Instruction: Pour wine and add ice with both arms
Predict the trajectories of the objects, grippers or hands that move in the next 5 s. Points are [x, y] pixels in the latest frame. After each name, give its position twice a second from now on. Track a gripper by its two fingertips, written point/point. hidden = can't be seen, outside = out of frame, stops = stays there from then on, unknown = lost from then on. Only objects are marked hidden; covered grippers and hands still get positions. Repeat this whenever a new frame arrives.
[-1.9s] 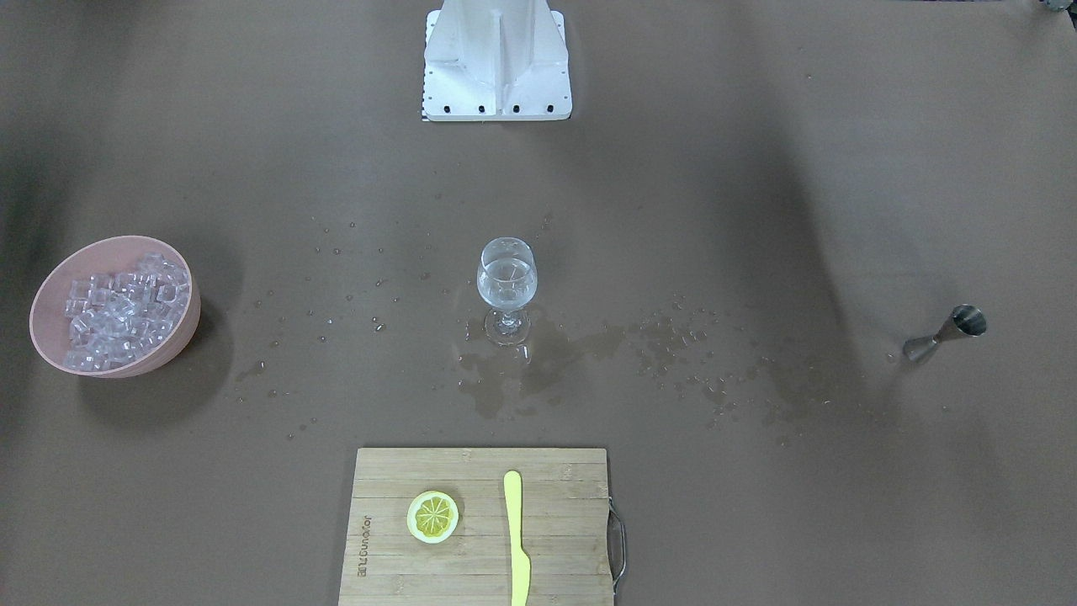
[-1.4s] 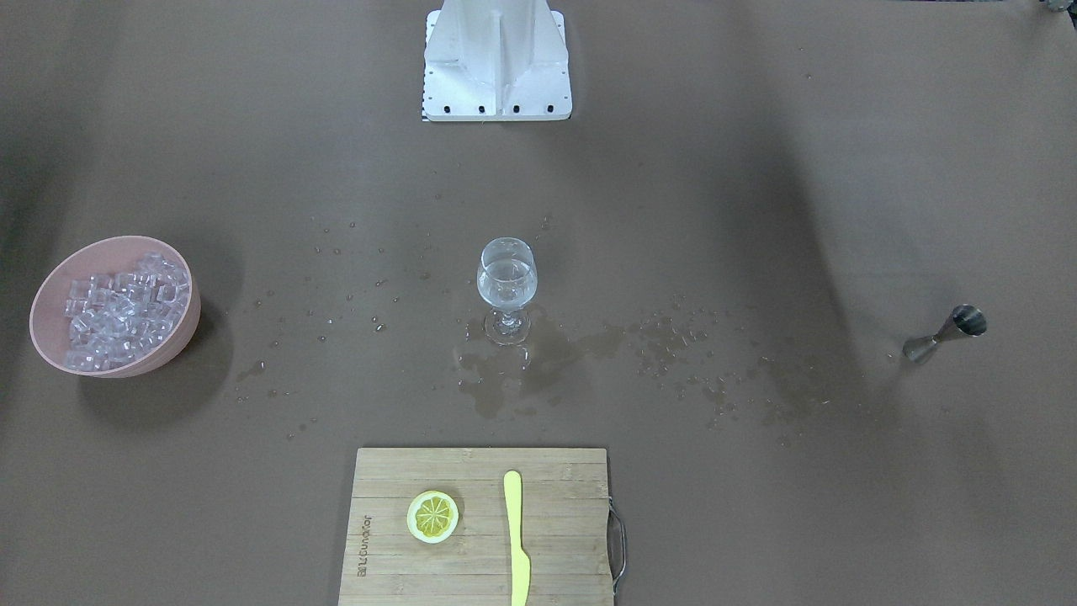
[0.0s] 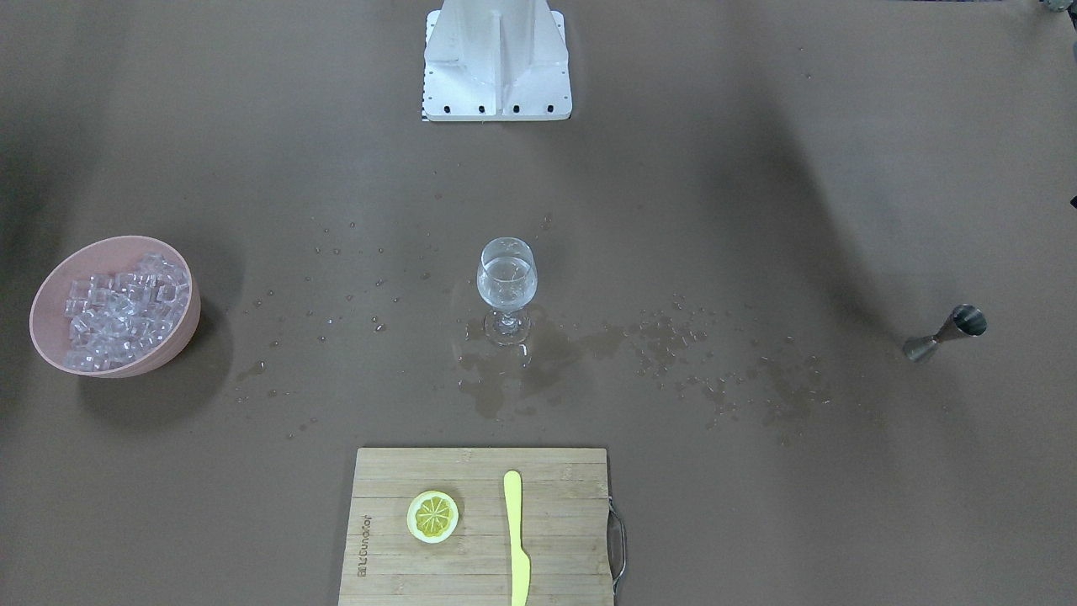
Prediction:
robot's left gripper: outside/[1075, 209] [1057, 247]/[1003, 217] outside/[1027, 242] [1071, 281]/[1014, 254] [1040, 300]/[979, 280] [1016, 304]/[953, 291] [985, 322]/[923, 313] [973, 337]/[911, 328] [964, 350]/[903, 341] [961, 355]/[904, 348] [938, 359]/[923, 357]

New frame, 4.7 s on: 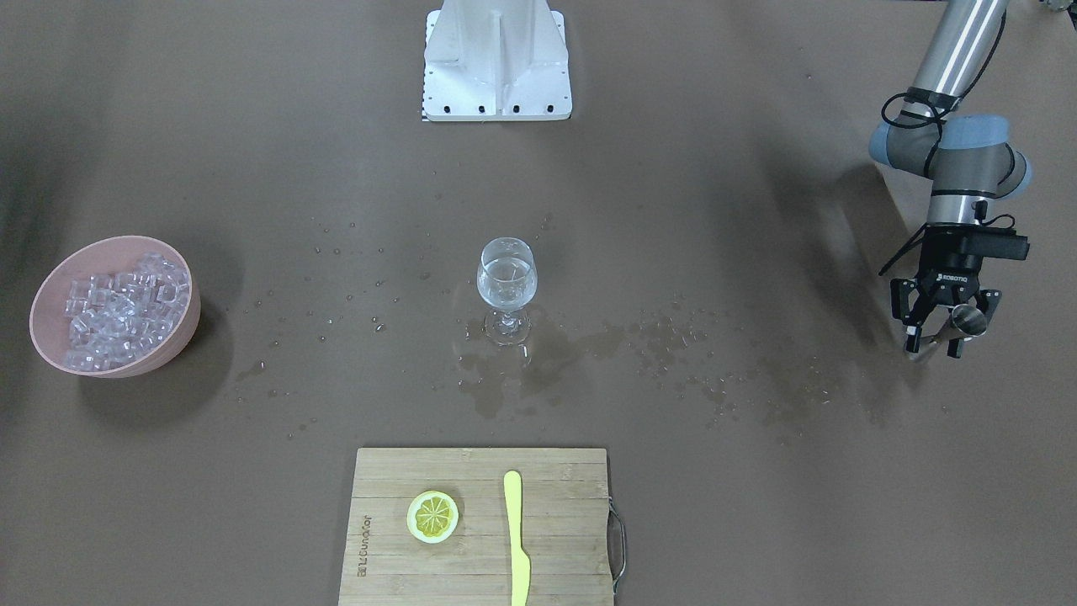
steel double-cone jigger: [944, 333] [917, 324] [884, 313] [766, 278] [648, 244] [604, 238] [571, 237] [565, 241] [560, 244] [558, 240] [555, 236]
robot's left gripper: [957, 357]/[907, 351] [934, 359]/[919, 357] [876, 344]/[861, 339] [803, 330]/[787, 323] [654, 283]/[638, 277] [591, 274]/[577, 270] [577, 270]/[566, 268] [570, 273]/[562, 271] [569, 273]/[565, 271] [566, 267]/[565, 264] [564, 261]/[566, 257]

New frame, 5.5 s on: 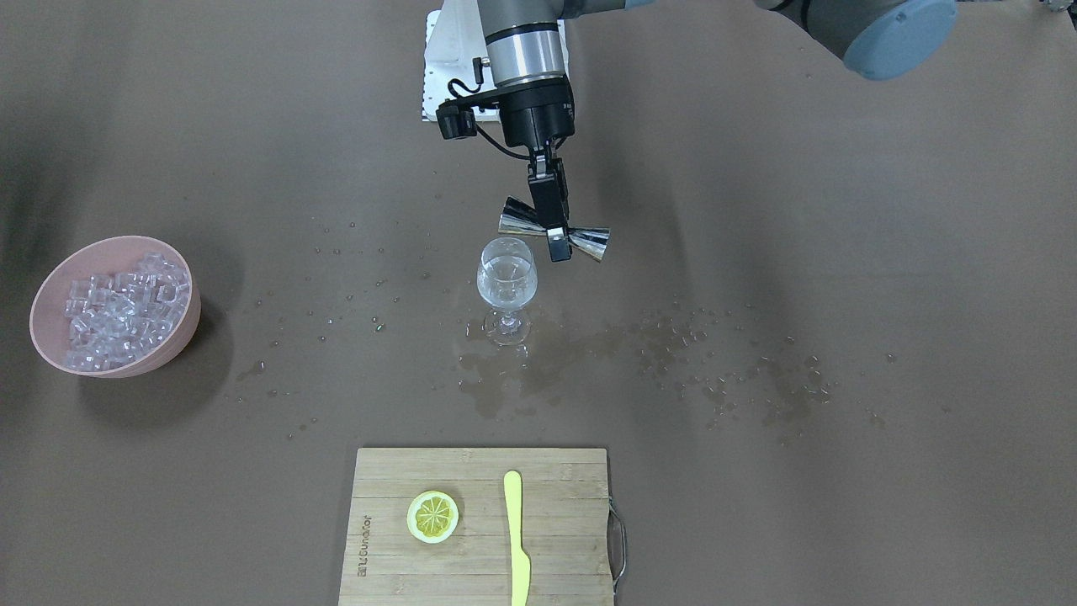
steel double-cone jigger: [552, 232] [579, 230] [612, 230] [734, 276] [855, 322] [909, 344] [912, 347] stops
robot's left gripper: [562, 260]/[563, 257] [589, 261]/[581, 259] [621, 266]/[605, 265] [739, 310]/[721, 306] [871, 367]/[856, 363] [915, 372]/[900, 368] [922, 372]/[907, 368] [921, 377]/[899, 371] [943, 373]/[881, 357] [960, 350]/[898, 334] [995, 301]/[934, 282]

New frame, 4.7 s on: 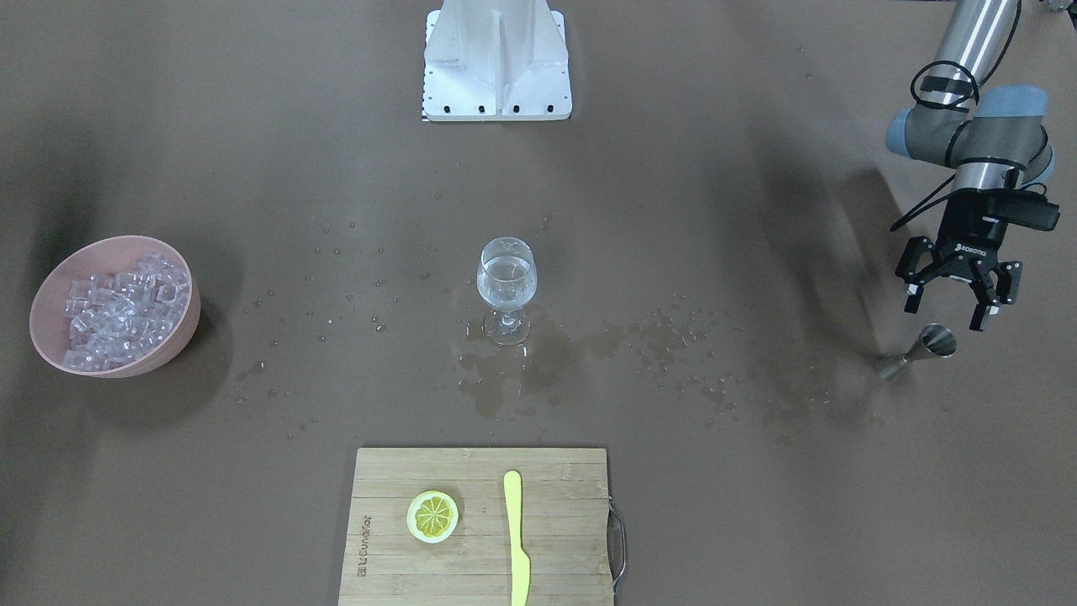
clear ice cube: [125, 313] [125, 313] [125, 313] [125, 313] [125, 313] [125, 313] [125, 313] [125, 313] [125, 313] [132, 313] [178, 309]
robot's left gripper: [973, 331]/[911, 315] [998, 285]/[939, 265] [1009, 266]/[956, 245] [1066, 256]/[1018, 238] outside/[1038, 251] stops
robot's right gripper: outside outside outside [88, 290]/[16, 310] [121, 283]/[50, 299] [148, 292]/[78, 307] [154, 309]/[91, 323] [151, 310]/[99, 321] [146, 310]/[102, 319] [143, 310]/[121, 315] [182, 309]/[160, 315]

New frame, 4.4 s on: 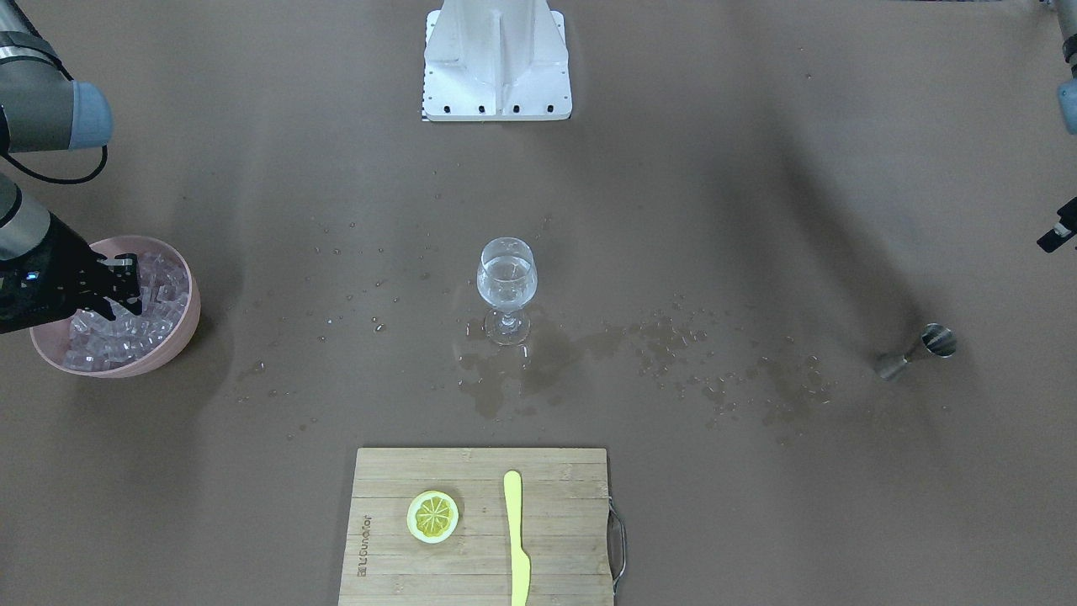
clear ice cube: [125, 313] [171, 309] [278, 296] [425, 277] [510, 263] [506, 256] [502, 250] [504, 263] [506, 279] stops
robot's right gripper: [140, 312]/[118, 317] [170, 309]/[148, 315] [312, 293]/[289, 296] [500, 282]/[475, 282] [531, 275]/[507, 274] [515, 262]/[491, 262] [520, 259]/[496, 258] [524, 260]/[492, 259] [481, 264]/[447, 263] [223, 272]/[181, 275] outside

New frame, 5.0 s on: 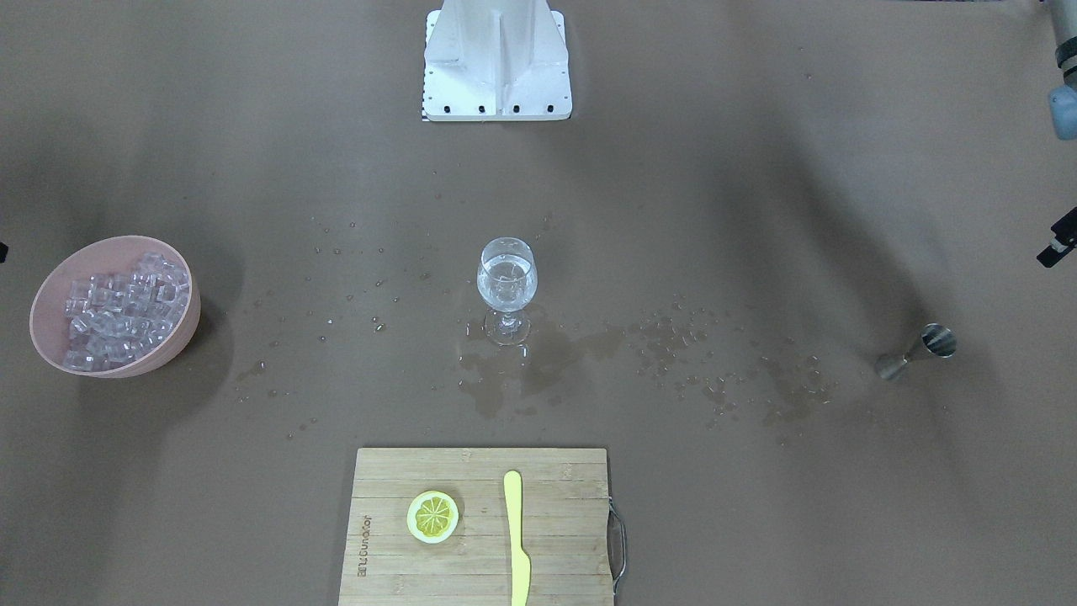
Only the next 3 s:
robot's left gripper: outside/[1043, 265] outside/[1053, 270] outside/[1067, 260] outside/[1074, 232] outside stops
robot's right gripper: [3, 258]/outside outside outside outside outside outside outside

